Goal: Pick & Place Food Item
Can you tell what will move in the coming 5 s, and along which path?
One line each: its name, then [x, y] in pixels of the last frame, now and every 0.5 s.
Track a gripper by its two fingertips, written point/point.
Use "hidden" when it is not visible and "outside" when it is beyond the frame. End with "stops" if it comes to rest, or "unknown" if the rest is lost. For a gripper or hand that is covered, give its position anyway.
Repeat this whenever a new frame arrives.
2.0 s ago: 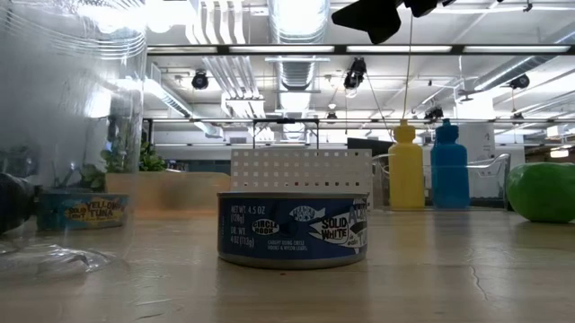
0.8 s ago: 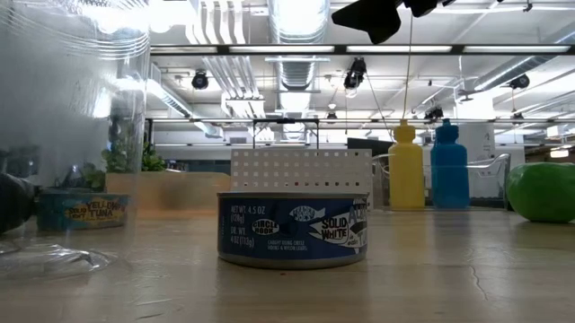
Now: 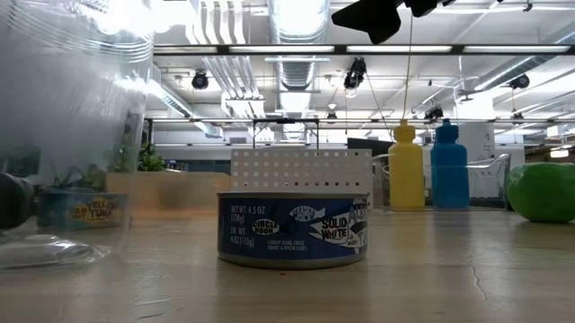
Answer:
clear bottle with black cap: [61, 97] [57, 97] [60, 98] [69, 99] [73, 98] [90, 86] [171, 55] [248, 70] [308, 88] [356, 107] [351, 125]
robot's left gripper: outside outside outside outside outside outside outside outside outside [359, 28]/[356, 23] [355, 45]/[351, 40]
robot's right gripper: outside/[335, 19] outside/[336, 19] outside/[335, 19] outside/[336, 20] outside/[336, 19] outside/[337, 15] outside outside/[381, 1] outside outside outside

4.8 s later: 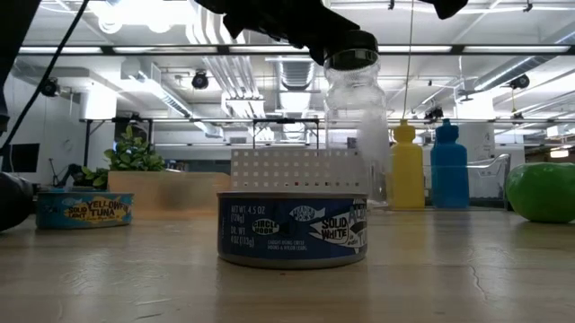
clear bottle with black cap: [355, 120] [345, 131] stops
robot's left gripper: [357, 35]/[354, 30] [353, 47]/[348, 41] [356, 43]/[348, 32] outside outside outside outside outside outside stops
robot's right gripper: outside outside outside outside outside outside/[409, 5] outside/[389, 27] [413, 1]/[387, 30] outside/[386, 26] stops

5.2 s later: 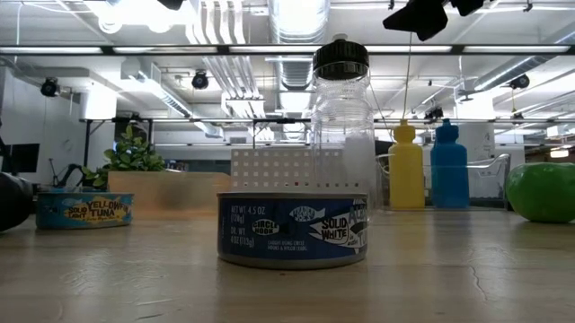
clear bottle with black cap: [343, 132] [343, 132] [343, 132] [343, 132] [343, 132] [343, 132] [343, 132] [339, 131] [335, 130] [332, 129] [329, 130]
robot's right gripper: outside/[386, 25] [422, 25]/[397, 50] [414, 25]/[390, 52] [409, 31]/[390, 55] [399, 44]/[379, 69] [386, 52]/[374, 75] [384, 57]/[375, 79] [371, 73]/[364, 95] [356, 83]/[349, 104] [339, 82]/[333, 103] [326, 83]/[323, 105]

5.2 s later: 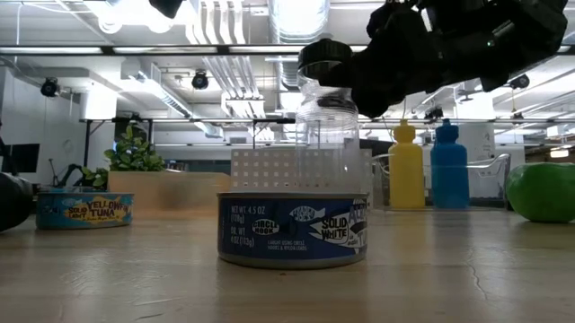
clear bottle with black cap: [328, 130] [327, 130] [327, 127] [327, 125] [329, 119] [337, 97] [350, 76] [383, 56] [398, 46] [400, 46] [415, 53]
robot's right gripper: [319, 83]/[317, 103] [317, 82]/[311, 102] [316, 84]/[312, 99] [316, 84]/[312, 99] [315, 81]/[311, 96] [314, 65]/[313, 81] [337, 41]/[341, 56] [371, 19]/[379, 34] [391, 15]/[400, 29] [390, 16]/[399, 31] [394, 24]/[406, 38]

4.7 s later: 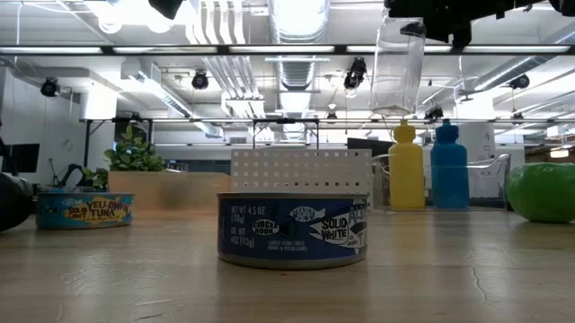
clear bottle with black cap: [400, 46] [425, 58] [450, 73] [467, 92] [472, 108] [470, 117] [468, 126] [463, 139] [461, 146] [460, 149] [459, 152]
robot's right gripper: [390, 16]/[399, 31] [405, 38]/[419, 51] [437, 52]/[459, 57] [449, 65]/[474, 67] [457, 86]/[485, 87] [456, 91]/[484, 91] [446, 103]/[473, 104] [439, 116]/[466, 118] [439, 123]/[469, 124] [437, 123]/[471, 124] [433, 120]/[467, 121]

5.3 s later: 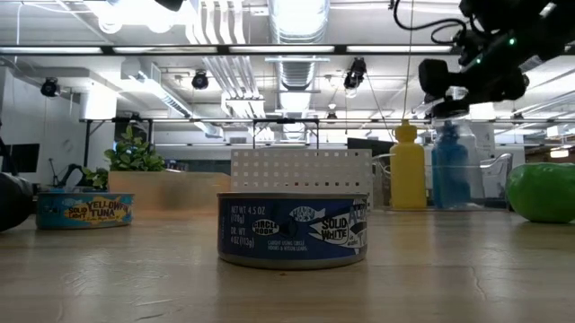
robot's left gripper: outside outside outside outside outside outside [130, 80]/[129, 78] [102, 124]/[102, 123] [121, 140]/[121, 139] [124, 165]/[123, 164] [119, 188]/[118, 187]
robot's right gripper: [425, 102]/[457, 105] [422, 77]/[453, 81] [415, 63]/[443, 68] [408, 48]/[430, 55] [402, 53]/[416, 57] [391, 43]/[396, 50] [389, 47]/[395, 54] stops

